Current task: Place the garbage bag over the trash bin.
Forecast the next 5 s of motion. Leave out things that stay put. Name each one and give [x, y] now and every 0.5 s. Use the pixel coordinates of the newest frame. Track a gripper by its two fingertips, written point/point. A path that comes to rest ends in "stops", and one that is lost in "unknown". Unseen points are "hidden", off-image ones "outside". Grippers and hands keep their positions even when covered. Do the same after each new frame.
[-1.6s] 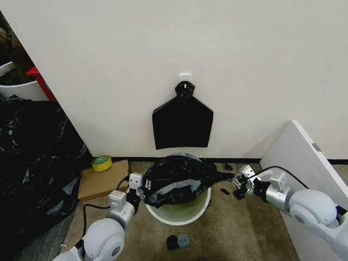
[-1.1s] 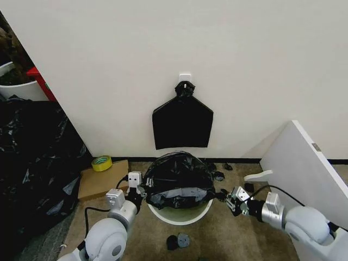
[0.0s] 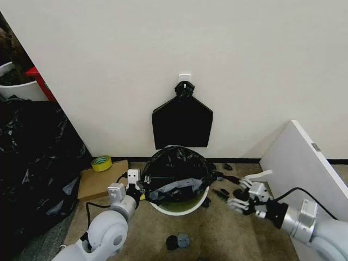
black garbage bag: [177, 176] [181, 178] [185, 181] [188, 183] [181, 183] [189, 188] [187, 186] [184, 183] [179, 181] [185, 186] [191, 190]
white round trash bin: [177, 182] [181, 185] [184, 188] [188, 190] [181, 182] [189, 185] [187, 184] [184, 183] [179, 181] [186, 183] [192, 186]
robot's left gripper: [150, 171]/[150, 171] [156, 172]/[156, 172] [160, 174]/[160, 174] [161, 175]/[161, 175] [155, 169]/[155, 169] [162, 175]/[162, 175] [163, 179]/[163, 179] [158, 176]/[159, 176] [151, 170]/[152, 170] [162, 165]/[163, 165] [166, 166]/[166, 167]
robot's right gripper: [222, 178]/[214, 191] [204, 181]/[193, 204] [200, 191]/[196, 199] [198, 198]/[198, 199] [195, 226]/[195, 226] [195, 231]/[195, 232] [202, 228]/[202, 228] [201, 227]/[197, 240] [199, 193]/[189, 222] [229, 149]/[220, 158] [227, 153]/[219, 162]

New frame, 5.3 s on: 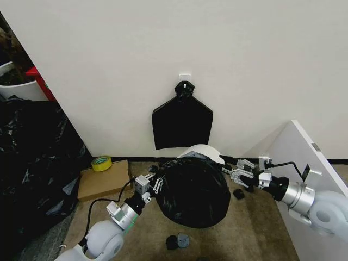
black garbage bag: [192, 190] [195, 192] [197, 195] [201, 199] [201, 196] [192, 188] [188, 180] [192, 184] [199, 191] [200, 193] [200, 195]
white round trash bin: [194, 186] [196, 189] [198, 191] [202, 194] [201, 193] [193, 187] [188, 180] [192, 184] [199, 192] [200, 193] [200, 195]
robot's left gripper: [167, 166]/[167, 166] [169, 168]/[169, 168] [170, 169]/[170, 169] [175, 171]/[175, 171] [173, 170]/[174, 170] [165, 167]/[165, 167] [159, 169]/[160, 169] [171, 173]/[171, 173] [173, 177]/[173, 177] stops
robot's right gripper: [220, 157]/[215, 163] [216, 164]/[215, 164] [217, 163]/[217, 163] [226, 159]/[226, 159] [229, 158]/[226, 160] [236, 145]/[226, 151] [217, 154]/[210, 157] [206, 186]/[206, 186] [195, 187]/[195, 187] [186, 184]/[186, 184] [189, 187]/[189, 187]

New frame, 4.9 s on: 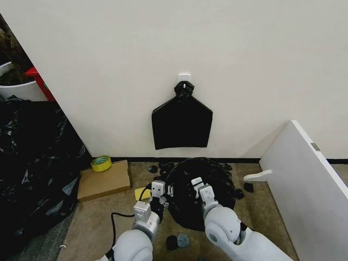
black garbage bag: [200, 194] [201, 196] [202, 198] [203, 200] [204, 202] [204, 203] [207, 205] [207, 205] [207, 206] [199, 202] [190, 198]
white round trash bin: [200, 194] [201, 196] [202, 198] [203, 200] [204, 202] [204, 203] [207, 205] [207, 205] [207, 206] [199, 203] [190, 199]
robot's left gripper: [172, 178]/[173, 178] [173, 178]/[174, 178] [173, 179]/[173, 179] [174, 180]/[174, 180] [174, 180]/[174, 180] [175, 182]/[176, 182] [177, 183]/[178, 183] [178, 183]/[178, 183] [177, 184]/[178, 185] [173, 185]/[174, 185] [166, 187]/[166, 187]
robot's right gripper: [192, 185]/[192, 185] [192, 186]/[192, 186] [191, 183]/[191, 183] [187, 179]/[187, 179] [184, 182]/[184, 182] [184, 184]/[184, 184] [186, 187]/[186, 187] [186, 190]/[186, 190] [185, 192]/[185, 192] [187, 187]/[186, 187] [200, 186]/[188, 193]

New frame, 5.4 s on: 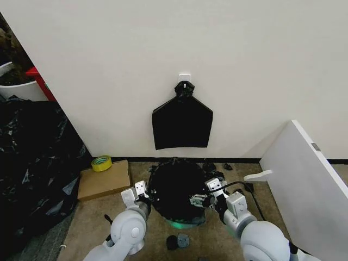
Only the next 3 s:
robot's left gripper: [155, 188]/[156, 188] [151, 194]/[155, 192] [142, 192]/[157, 188] [132, 173]/[155, 174] [112, 174]/[139, 175] [110, 182]/[139, 183] [112, 180]/[141, 181]
robot's right gripper: [208, 178]/[188, 188] [210, 179]/[189, 189] [212, 177]/[191, 187] [238, 169]/[215, 171] [263, 174]/[236, 173] [268, 175]/[239, 174] [267, 176]/[238, 176]

